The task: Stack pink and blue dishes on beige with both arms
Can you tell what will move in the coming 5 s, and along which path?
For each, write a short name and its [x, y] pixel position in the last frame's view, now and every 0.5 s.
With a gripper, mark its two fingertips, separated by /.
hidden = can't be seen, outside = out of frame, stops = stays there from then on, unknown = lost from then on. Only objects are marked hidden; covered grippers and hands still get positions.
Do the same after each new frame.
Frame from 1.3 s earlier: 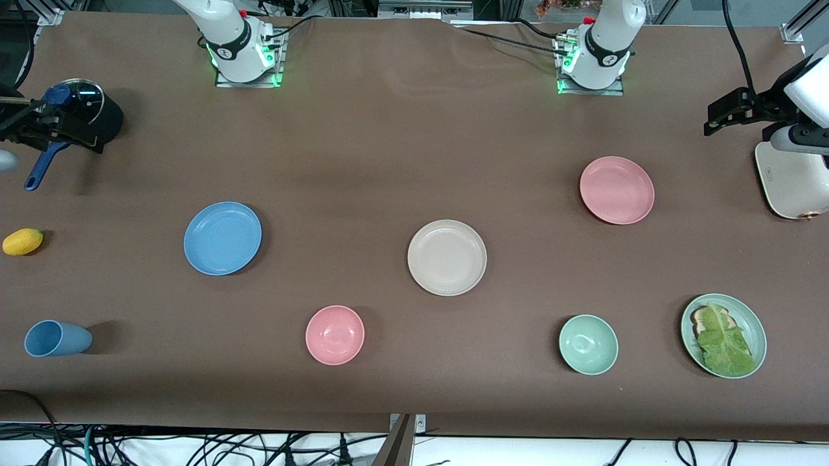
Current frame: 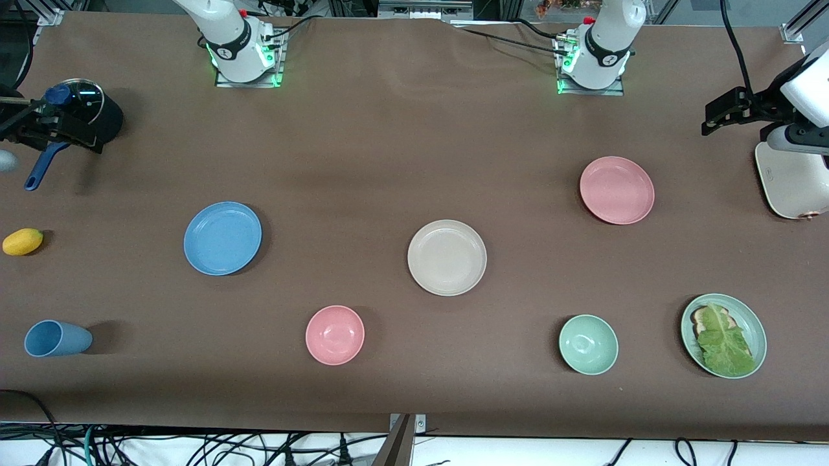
robot's left gripper: [705, 130]/[759, 135] [704, 131]/[758, 137] [702, 134]/[756, 139] [697, 144]/[749, 150] [673, 191]/[720, 195] [650, 214]/[691, 218] [646, 217]/[684, 220] [655, 206]/[689, 211] [656, 202]/[687, 210] [643, 195]/[672, 202] [644, 188]/[672, 197]

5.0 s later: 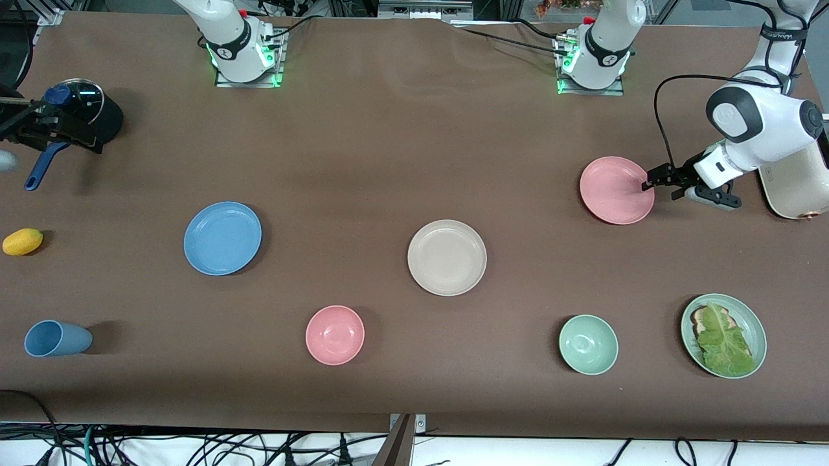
pink plate: [617, 190] [617, 190] [617, 190] [616, 190] [612, 191] [615, 196] [619, 203] [584, 214] [548, 225] [500, 237] [470, 241]
robot's left gripper: [644, 188]/[672, 197] [644, 188]/[670, 197] [638, 190]/[663, 198] [638, 194]/[650, 198] [643, 196]/[644, 196] [648, 201]/[649, 202] [660, 212]/[661, 213] [629, 221]/[630, 222] [585, 230]/[587, 231] [537, 237]/[539, 237] [502, 239]/[504, 239]

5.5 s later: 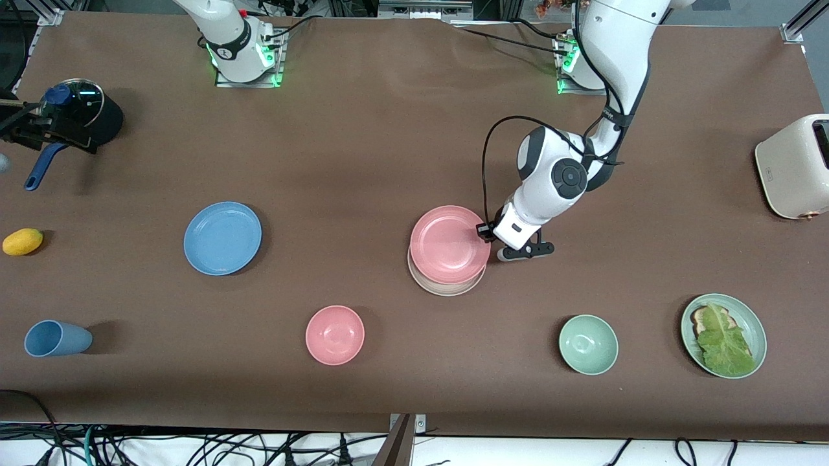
robot's left gripper: [485, 239]/[487, 239] [485, 243]/[488, 243] [483, 247]/[492, 246] [512, 248]/[528, 246] [559, 250]/[581, 250] [617, 254]/[641, 257] [653, 233]/[679, 237] [677, 204]/[709, 206] [707, 179]/[756, 182] [707, 160]/[756, 164] [710, 154]/[759, 157]
robot's right gripper: [42, 146]/[93, 150] [44, 146]/[95, 150] [45, 147]/[96, 150] [45, 147]/[96, 150] [45, 147]/[96, 150] [43, 146]/[94, 150] [27, 156]/[75, 165] [99, 187]/[138, 193] [148, 222]/[180, 228] [174, 235]/[200, 240] [180, 234]/[196, 237]

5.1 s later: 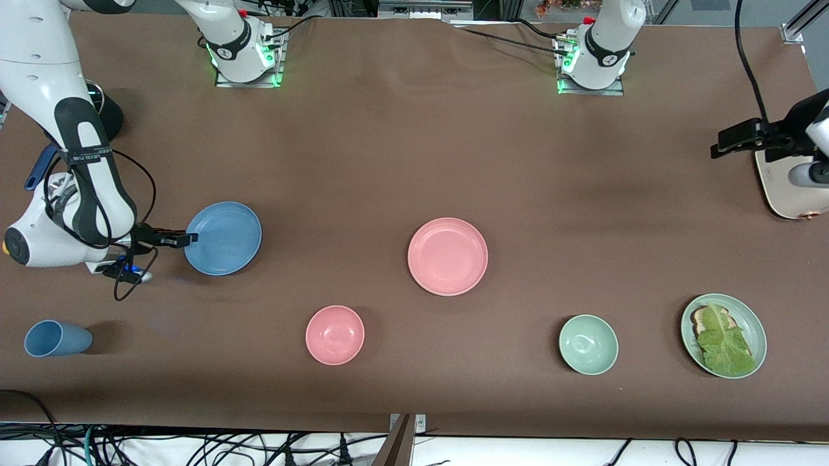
blue plate: [223, 238] [224, 242] [290, 246] [359, 250] [425, 254] [431, 254] [437, 254] [442, 254] stops
robot's left gripper: [714, 152]/[764, 155] [712, 139]/[763, 144] [699, 137]/[750, 144] [699, 133]/[751, 141] [703, 135]/[754, 142] stops
robot's right gripper: [182, 234]/[195, 237] [191, 233]/[192, 233] [206, 235]/[207, 235] [298, 237]/[300, 238] [389, 236]/[390, 236] [409, 232]/[411, 233] [406, 234]/[408, 234] [402, 239]/[411, 241] [355, 260]/[390, 265] [293, 257]/[334, 257] [197, 253]/[242, 260]

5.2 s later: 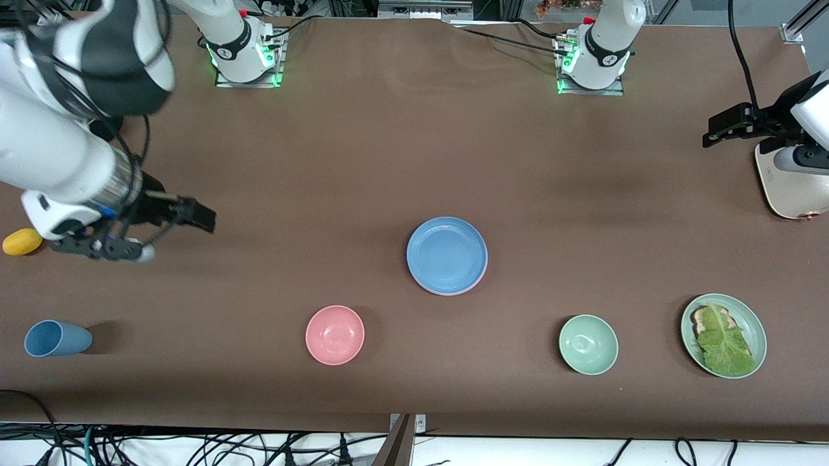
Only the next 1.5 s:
robot's right gripper: [164, 224]/[211, 230] [111, 178]/[163, 180] [82, 155]/[134, 156] [58, 158]/[110, 161]

